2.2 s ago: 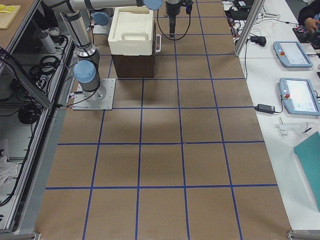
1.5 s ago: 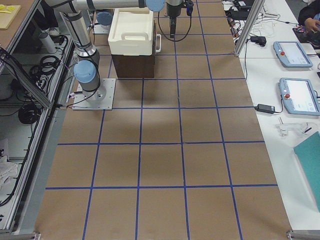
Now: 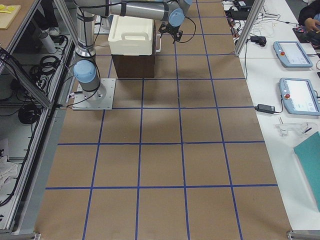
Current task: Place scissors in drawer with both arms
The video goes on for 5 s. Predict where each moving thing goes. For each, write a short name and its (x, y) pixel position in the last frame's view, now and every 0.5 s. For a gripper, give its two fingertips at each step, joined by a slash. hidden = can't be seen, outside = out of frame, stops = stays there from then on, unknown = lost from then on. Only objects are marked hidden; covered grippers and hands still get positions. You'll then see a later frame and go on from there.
wooden drawer with white handle: (142, 46) (142, 46) (143, 46) (145, 46) (146, 46) (150, 46) (154, 46) (158, 46) (161, 47) (163, 47) (165, 47)
cream plastic box: (131, 31) (131, 31) (131, 31) (131, 31) (131, 31) (134, 30) (137, 29) (139, 29) (139, 29) (138, 29) (137, 29)
robot's left gripper: outside (174, 2)/(165, 1) (174, 6)/(165, 5) (173, 9)/(165, 7) (173, 10)/(165, 9) (174, 11)/(166, 10) (174, 11)/(167, 9) (173, 11)/(167, 10) (172, 11)/(168, 10) (172, 10)/(169, 9) (173, 6)/(170, 6)
robot's right gripper: (161, 38)/(172, 43) (159, 42)/(171, 45) (159, 43)/(169, 46) (160, 44)/(170, 46) (163, 44)/(172, 46) (167, 45)/(176, 47) (170, 45)/(179, 47) (174, 47)/(182, 48) (177, 48)/(186, 49) (180, 48)/(188, 49) (181, 48)/(189, 48)

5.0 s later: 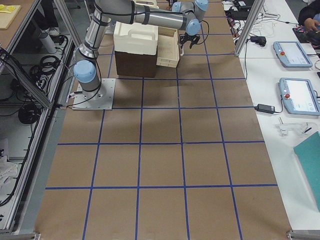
orange-handled scissors: hidden hidden hidden hidden hidden hidden hidden (178, 29) (174, 31) (170, 33) (168, 39)
robot's left gripper: (173, 6)/(170, 6) (175, 2)/(172, 2) outside outside outside outside (181, 1)/(177, 1) (177, 12)/(173, 12) (175, 23)/(170, 23) (173, 31)/(169, 31) (168, 39)/(164, 39)
robot's right gripper: (181, 48)/(189, 48) (183, 49)/(190, 48) (184, 49)/(192, 49) (185, 48)/(193, 48) (184, 39)/(197, 40) (183, 30)/(197, 32) (175, 26)/(187, 31) (172, 23)/(176, 32) (171, 22)/(170, 31) stops

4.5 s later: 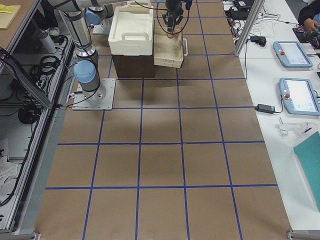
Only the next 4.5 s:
orange-handled scissors: (170, 32) (168, 39) (165, 45) (164, 47) stops
robot's left gripper: (173, 31)/(169, 31) (169, 38)/(164, 38) (167, 43)/(163, 42) (166, 45)/(161, 44) (170, 43)/(160, 42) (178, 30)/(167, 30) (184, 10)/(174, 13) outside outside outside

